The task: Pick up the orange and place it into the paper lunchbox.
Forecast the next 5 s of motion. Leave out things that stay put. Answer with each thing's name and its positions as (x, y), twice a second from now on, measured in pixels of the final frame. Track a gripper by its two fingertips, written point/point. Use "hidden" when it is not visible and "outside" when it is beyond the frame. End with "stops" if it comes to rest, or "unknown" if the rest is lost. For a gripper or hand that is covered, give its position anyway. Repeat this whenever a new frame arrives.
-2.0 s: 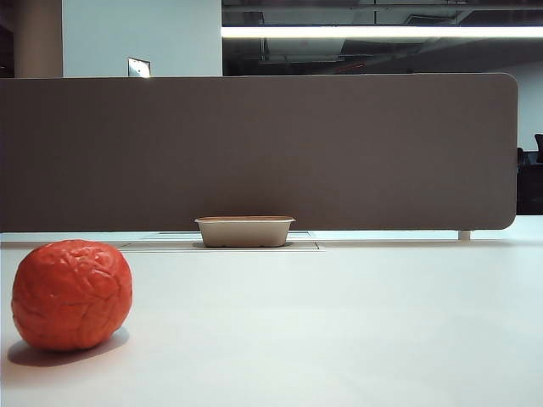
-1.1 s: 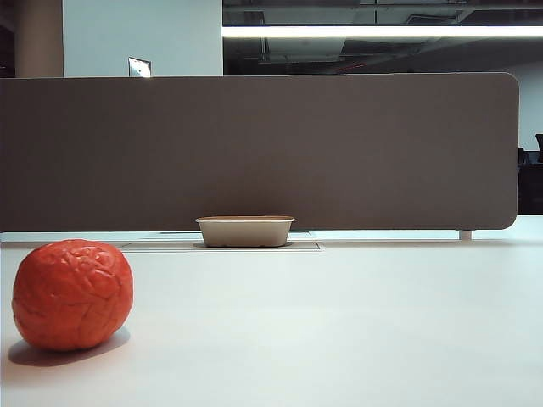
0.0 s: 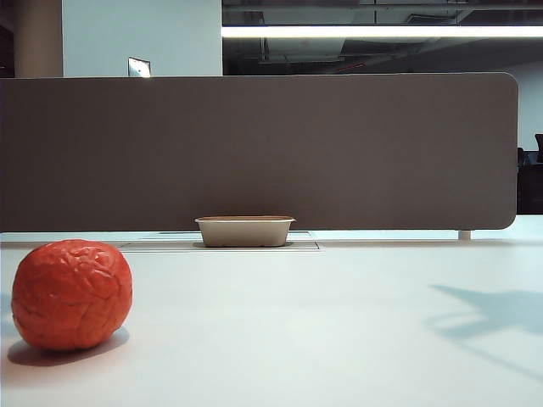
wrinkled orange: (72, 295) (72, 295) (72, 295) (73, 295) (77, 297) (76, 297) (79, 297) (119, 258) (195, 176) (240, 187) (233, 216)
robot's left gripper: outside (96, 9)/(103, 5) (69, 64)/(129, 23) (73, 164)/(136, 141) (58, 260)/(120, 256) (59, 302)/(123, 305) (73, 296)/(131, 296) (102, 271)/(158, 268) (160, 134)/(215, 124) (224, 186)/(258, 183) (211, 211)/(249, 208)

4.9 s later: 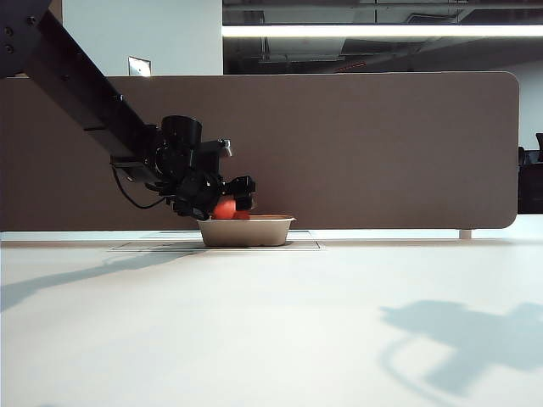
wrinkled orange: (231, 215) (243, 221) stops
robot's left gripper: (212, 211)/(248, 208) (215, 159)/(218, 159) (122, 68)/(125, 67) (60, 69)/(64, 68) outside outside outside outside outside outside outside

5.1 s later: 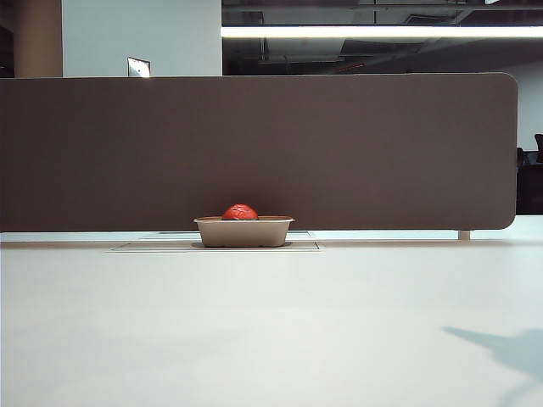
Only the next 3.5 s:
robot's right gripper: outside outside (497, 12)/(497, 12) outside outside outside outside outside

